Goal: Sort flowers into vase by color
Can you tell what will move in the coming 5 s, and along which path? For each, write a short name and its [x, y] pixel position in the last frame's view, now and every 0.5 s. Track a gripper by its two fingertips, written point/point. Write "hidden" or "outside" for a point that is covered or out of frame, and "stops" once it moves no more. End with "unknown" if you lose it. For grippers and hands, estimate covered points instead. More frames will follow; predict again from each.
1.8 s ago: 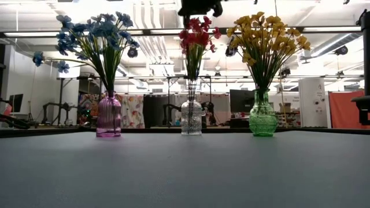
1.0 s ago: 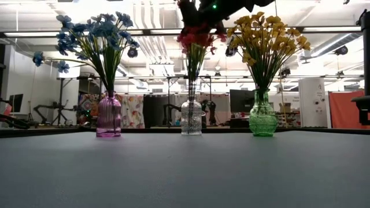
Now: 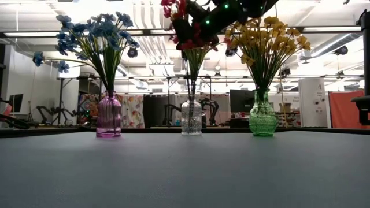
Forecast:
red artificial flower: [184, 42] [186, 43] [188, 44] [189, 45] [189, 45] [189, 45] [189, 45] [189, 45] [190, 46] [189, 48] [187, 52]
robot's right gripper: [179, 49]/[179, 49] [179, 49]/[182, 49] [178, 35]/[186, 38] [179, 34]/[186, 36] [179, 34]/[186, 37] [180, 37]/[188, 39] [182, 40]/[189, 41] [184, 42]/[187, 43] [186, 47]/[187, 47] [186, 54]/[187, 54] [185, 60]/[186, 60]

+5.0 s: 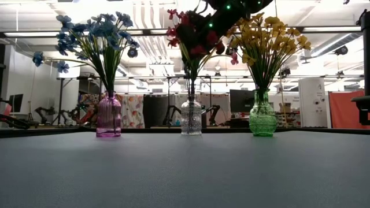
robot's right gripper: [185, 60]/[186, 60] [185, 54]/[189, 55] [185, 45]/[192, 47] [188, 45]/[189, 45] [190, 47]/[190, 47] [188, 57]/[188, 57] [188, 55]/[189, 55] [187, 47]/[194, 49] [188, 32]/[196, 36] outside/[205, 1] outside

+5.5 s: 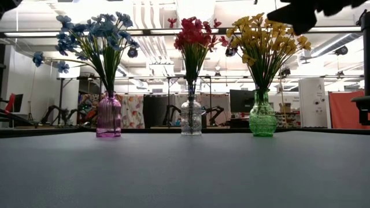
robot's left gripper: outside [18, 3]/[18, 3] [42, 19]/[42, 19] [58, 32]/[58, 32] [61, 53]/[61, 53] [58, 57]/[58, 57] [51, 64]/[51, 64] [47, 68]/[47, 68] stops
robot's right gripper: outside/[270, 14] [266, 8]/[257, 21] [276, 29]/[268, 40] [282, 35]/[274, 43] [291, 27]/[280, 32] [280, 43]/[275, 48] stops

